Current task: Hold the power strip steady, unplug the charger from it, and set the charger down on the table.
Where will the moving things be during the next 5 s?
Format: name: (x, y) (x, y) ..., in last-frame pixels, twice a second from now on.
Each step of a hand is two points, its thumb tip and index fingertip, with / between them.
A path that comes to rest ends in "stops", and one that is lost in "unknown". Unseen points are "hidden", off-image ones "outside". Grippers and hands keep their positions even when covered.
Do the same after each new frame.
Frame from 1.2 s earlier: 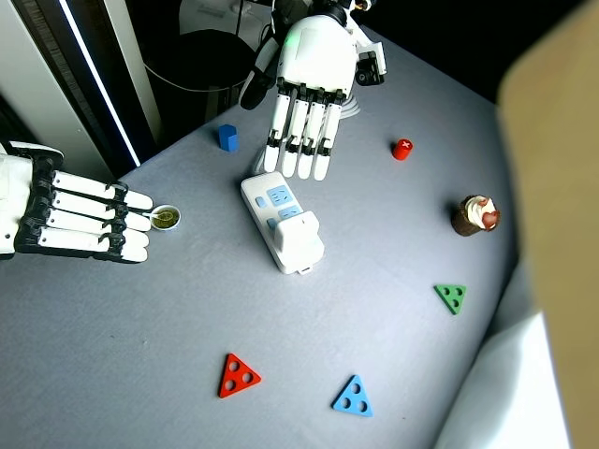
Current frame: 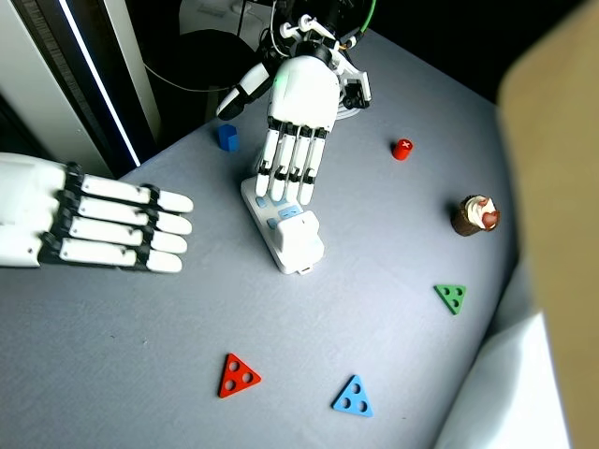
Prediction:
left robot hand: (101, 191)/(192, 204) (144, 198)/(223, 226) (186, 205)/(254, 248) (221, 211)/(281, 265) (239, 209)/(293, 273) (250, 205)/(302, 271) (264, 206)/(321, 261) (275, 208)/(330, 260) (278, 210)/(332, 264) (278, 222)/(314, 257) (275, 228)/(304, 254)
right robot hand: (221, 116)/(260, 195) (221, 121)/(260, 199) (220, 125)/(260, 202) stops

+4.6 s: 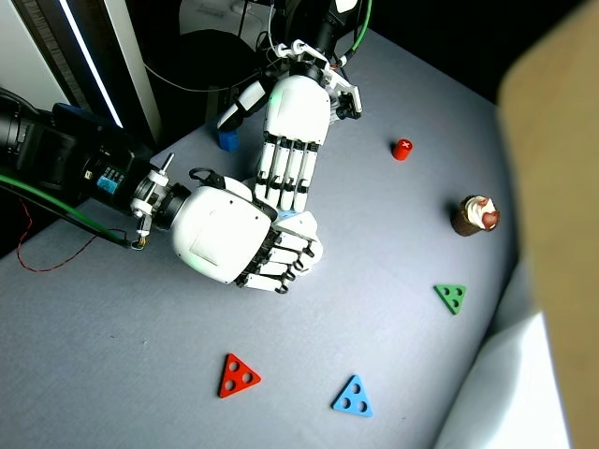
white charger: (297, 234) (290, 233) (293, 231) (305, 216) (277, 230) (250, 245) (226, 258) (223, 257) (226, 245) (228, 238) (228, 237)
left robot hand: (278, 224)/(310, 255) (274, 229)/(302, 254) (276, 228)/(303, 253) (286, 216)/(315, 240) (260, 232)/(288, 256) (234, 248)/(260, 271) (212, 263)/(235, 285) (209, 263)/(234, 286) (216, 252)/(260, 274) (200, 234)/(260, 269) (167, 214)/(236, 271)

